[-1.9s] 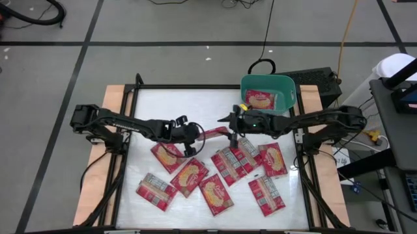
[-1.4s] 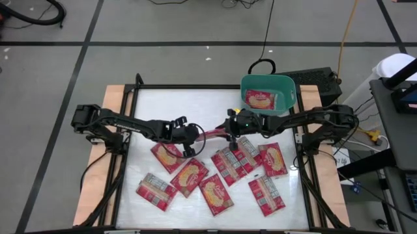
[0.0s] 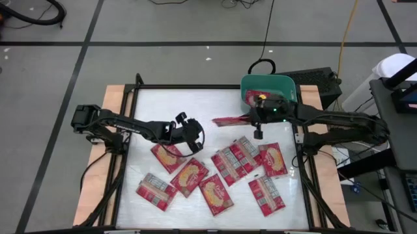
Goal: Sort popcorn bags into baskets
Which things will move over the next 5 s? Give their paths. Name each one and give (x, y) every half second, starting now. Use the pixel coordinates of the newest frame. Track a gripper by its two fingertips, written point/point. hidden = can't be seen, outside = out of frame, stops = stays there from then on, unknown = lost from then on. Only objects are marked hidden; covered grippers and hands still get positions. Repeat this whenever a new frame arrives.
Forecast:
red popcorn bag: (231, 121) (241, 113) (250, 107) (254, 100) (256, 98) (256, 97) (256, 89) (261, 83) (266, 86) (263, 90) (259, 89)
robot's left gripper: (201, 128)/(202, 129) (209, 125)/(210, 127) (215, 113)/(216, 115) (228, 91)/(232, 100) (241, 91)/(243, 100) (244, 95)/(244, 96) (242, 85)/(243, 86) (253, 77)/(254, 77) (258, 79)/(259, 80) stops
robot's right gripper: (240, 118)/(240, 118) (251, 110)/(251, 109) (259, 106)/(259, 105) (262, 100)/(262, 99) (266, 99)/(267, 99) (268, 97)/(269, 95) (271, 88)/(277, 80) (266, 99)/(271, 90) (265, 105)/(269, 96) stops

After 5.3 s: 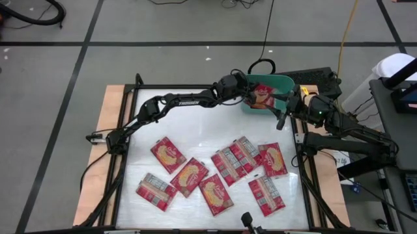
robot's left gripper: (258, 83)/(258, 83) (258, 77)/(258, 78) (255, 79)/(256, 80) (252, 78)/(256, 80) (249, 76)/(255, 81) (249, 90)/(251, 93) (240, 125)/(240, 125) (204, 133)/(205, 134) (173, 136)/(178, 139) (163, 133)/(172, 138) (162, 137)/(168, 139)
robot's right gripper: (265, 104)/(269, 95) (265, 103)/(269, 94) (265, 103)/(270, 94) (265, 103)/(269, 94) (265, 103)/(269, 95) (265, 107)/(269, 98) (258, 118)/(261, 110) (252, 128)/(253, 121) (243, 140)/(244, 132) (233, 151)/(233, 143) (229, 153)/(228, 145)

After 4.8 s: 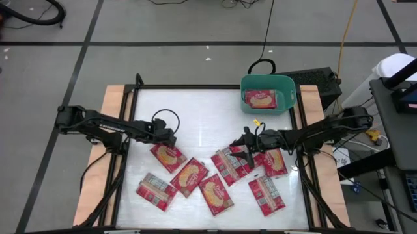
red popcorn bag: (168, 155) (169, 156) (172, 153) (177, 147) (181, 143) (184, 144) (195, 140) (214, 139) (218, 139) (220, 137) (223, 125)
robot's left gripper: (160, 135)/(168, 138) (168, 142)/(168, 142) (178, 131)/(178, 131) (186, 128)/(186, 128) (188, 129)/(188, 129) (189, 131)/(189, 131) (187, 128)/(190, 134) (202, 132)/(207, 144) (210, 134)/(213, 143) (212, 138)/(212, 138) (215, 127)/(216, 128)
robot's right gripper: (229, 154)/(229, 146) (228, 152)/(228, 143) (226, 147)/(228, 140) (196, 155)/(199, 145) (187, 151)/(190, 142) (191, 149)/(192, 148) (209, 140)/(209, 140) (226, 138)/(226, 137) (230, 139)/(230, 139) (229, 140)/(229, 137) (244, 128)/(245, 122)

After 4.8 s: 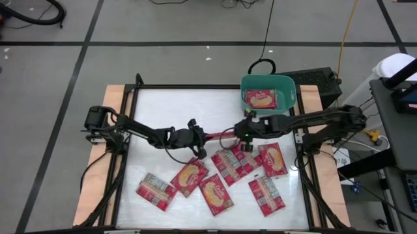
red popcorn bag: (220, 136) (228, 108) (250, 87) (261, 86) (261, 89) (260, 90) (260, 92) (260, 95) (259, 98) stops
robot's left gripper: (213, 136)/(213, 137) (220, 109)/(220, 109) (237, 83)/(237, 84) (252, 83)/(252, 84) (250, 86)/(251, 87) (252, 90)/(253, 91) (249, 94)/(249, 94) (249, 92)/(250, 94) (245, 83)/(249, 88) (242, 116)/(243, 119) (237, 151)/(238, 154)
robot's right gripper: (238, 132)/(238, 127) (252, 125)/(253, 120) (250, 128)/(251, 126) (250, 130)/(250, 130) (250, 130)/(250, 130) (250, 129)/(250, 129) (252, 128)/(252, 128) (259, 120)/(259, 120) (259, 122)/(259, 122) (258, 137)/(258, 136) (252, 162)/(252, 161)

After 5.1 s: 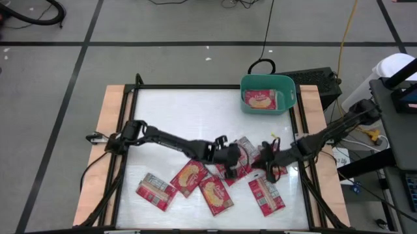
red popcorn bag: (229, 166) (229, 166) (227, 165) (223, 158) (221, 151) (223, 143) (222, 137) (224, 134) (228, 134) stops
robot's left gripper: (236, 154)/(237, 158) (227, 167)/(228, 170) (223, 160)/(224, 163) (224, 161)/(224, 164) (221, 157)/(222, 161) (219, 142)/(223, 154) (216, 133)/(218, 138) (220, 133)/(220, 133) (223, 133)/(223, 133) (225, 132)/(225, 132) (212, 124)/(215, 130)
robot's right gripper: (251, 168)/(251, 166) (242, 182)/(241, 173) (239, 175)/(239, 169) (234, 166)/(234, 166) (233, 154)/(233, 154) (233, 141)/(233, 141) (232, 138)/(232, 138) (233, 135)/(234, 132) (235, 139)/(236, 132) (236, 138)/(236, 137) (238, 129)/(238, 129)

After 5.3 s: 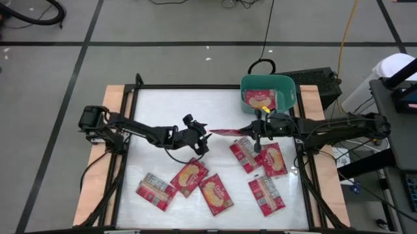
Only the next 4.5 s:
red popcorn bag: (227, 133) (224, 132) (223, 132) (214, 119) (212, 131) (214, 130) (214, 131) (227, 121) (247, 102) (259, 93)
robot's left gripper: (207, 125)/(212, 134) (210, 130)/(211, 136) (211, 131)/(211, 132) (201, 121)/(201, 122) (200, 129)/(200, 129) (201, 129)/(201, 130) (202, 129)/(202, 130) (201, 122)/(203, 128) (203, 127)/(205, 132) (207, 127)/(208, 132)
robot's right gripper: (238, 130)/(238, 130) (236, 129)/(236, 129) (237, 131)/(237, 130) (239, 127)/(240, 121) (225, 127)/(228, 119) (220, 133)/(221, 125) (221, 129)/(221, 128) (235, 120)/(235, 120) (258, 102)/(258, 102) (270, 88)/(270, 88)

